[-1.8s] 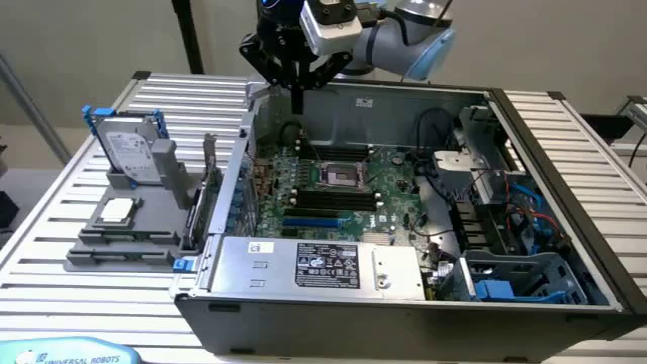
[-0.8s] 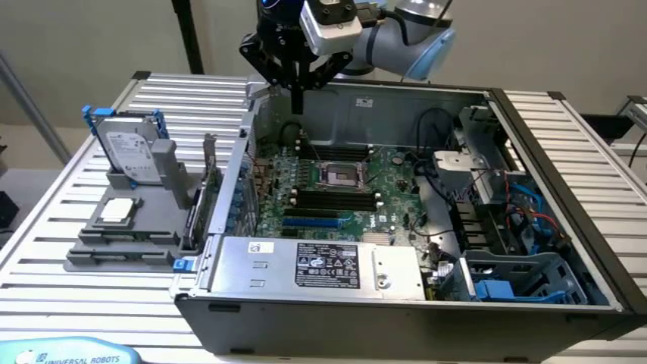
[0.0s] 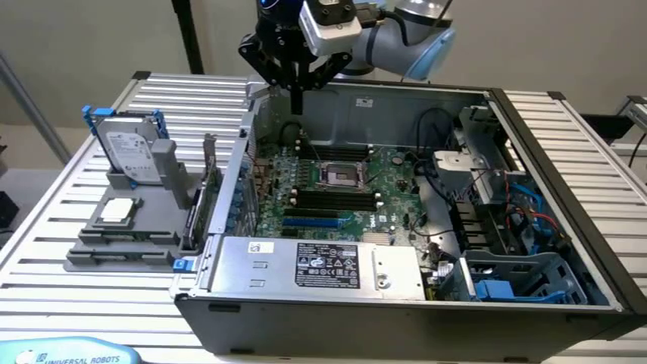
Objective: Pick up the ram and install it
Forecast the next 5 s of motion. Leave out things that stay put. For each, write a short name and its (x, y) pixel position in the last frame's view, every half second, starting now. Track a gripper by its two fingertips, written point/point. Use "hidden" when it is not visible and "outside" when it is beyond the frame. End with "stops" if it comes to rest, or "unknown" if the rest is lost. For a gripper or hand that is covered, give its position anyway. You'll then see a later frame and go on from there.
gripper: (298, 111)/(297, 111) (288, 114)/(288, 114) (270, 117)/(270, 117) (252, 120)/(252, 120) (234, 122)/(233, 122) (215, 125)/(214, 125) (196, 128)/(196, 128) (177, 132)/(177, 132) (159, 136)/(158, 136) (140, 140)/(140, 139) (121, 144)/(121, 144)

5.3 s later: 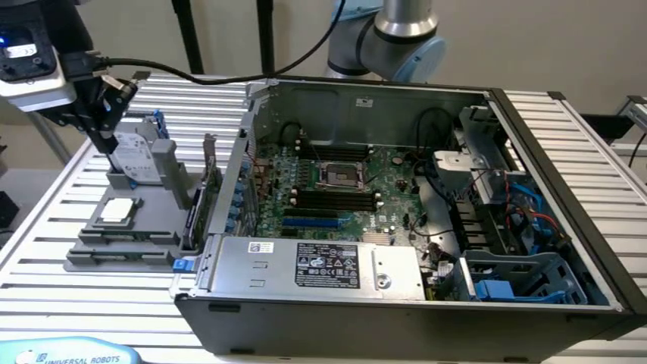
gripper: (112, 148)/(111, 148) (100, 156)/(100, 156) (90, 165)/(89, 165) (83, 167)/(82, 167) stops

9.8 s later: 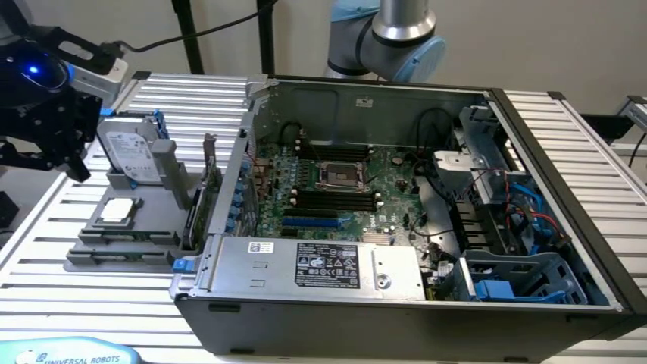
gripper: (81, 177)/(80, 177) (81, 178)/(81, 178) (82, 179)/(82, 180) (84, 181)/(84, 181) (86, 184)/(86, 184) (87, 190)/(87, 190) (89, 195)/(88, 195) (92, 198)/(92, 199) (99, 204)/(96, 208) (105, 207)/(97, 221) (108, 211)/(98, 228)

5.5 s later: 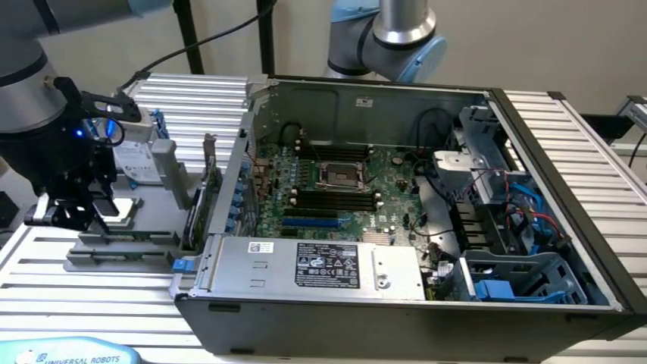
gripper: (110, 215)/(102, 232) (113, 219)/(104, 236) (115, 223)/(107, 240) (117, 227)/(109, 243) (118, 230)/(110, 247) (119, 234)/(111, 250) (119, 237)/(112, 253) (121, 240)/(114, 256) (124, 243)/(117, 259) (127, 245)/(119, 261) (127, 247)/(120, 263)

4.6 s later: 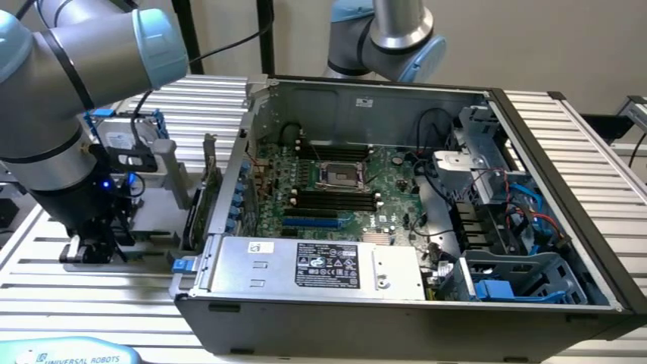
green RAM stick: (120, 256) (120, 256) (120, 256) (120, 256) (120, 256) (120, 256) (120, 256) (120, 256) (118, 251) (116, 247) (113, 242)
gripper: (127, 246)/(120, 262) (127, 247)/(121, 263) (128, 248)/(121, 264) (127, 251)/(123, 261) (127, 252)/(124, 259) (127, 253)/(125, 258) (126, 255)/(125, 257) (126, 255)/(125, 257) (126, 254)/(125, 256) (124, 251)/(123, 253) (120, 244)/(119, 247)

